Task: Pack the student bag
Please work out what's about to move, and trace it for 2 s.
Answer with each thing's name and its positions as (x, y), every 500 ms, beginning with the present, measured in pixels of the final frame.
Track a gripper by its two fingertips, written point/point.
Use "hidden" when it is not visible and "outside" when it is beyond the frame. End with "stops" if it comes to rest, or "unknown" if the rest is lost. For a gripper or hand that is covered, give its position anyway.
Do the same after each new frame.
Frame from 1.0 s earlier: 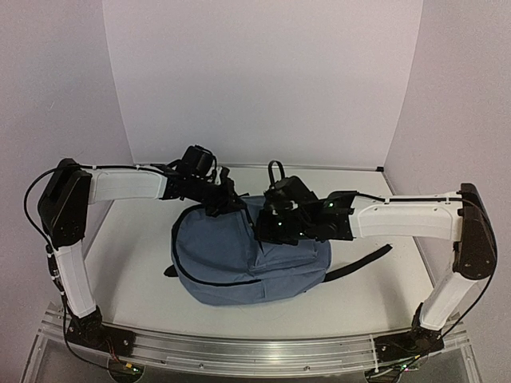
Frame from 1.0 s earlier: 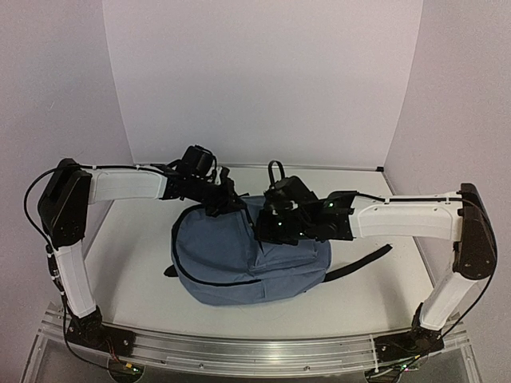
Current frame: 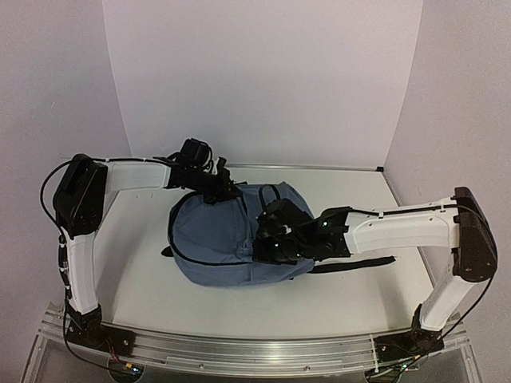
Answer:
robot's left gripper: (240, 194)/(240, 194) (213, 179)/(234, 168) (134, 186)/(154, 170) (86, 190)/(108, 174) (79, 215)/(102, 199)
robot's right gripper: (257, 253)/(257, 253) (246, 228)/(280, 231) (334, 191)/(362, 200) (393, 166)/(417, 182) (400, 193)/(425, 206)

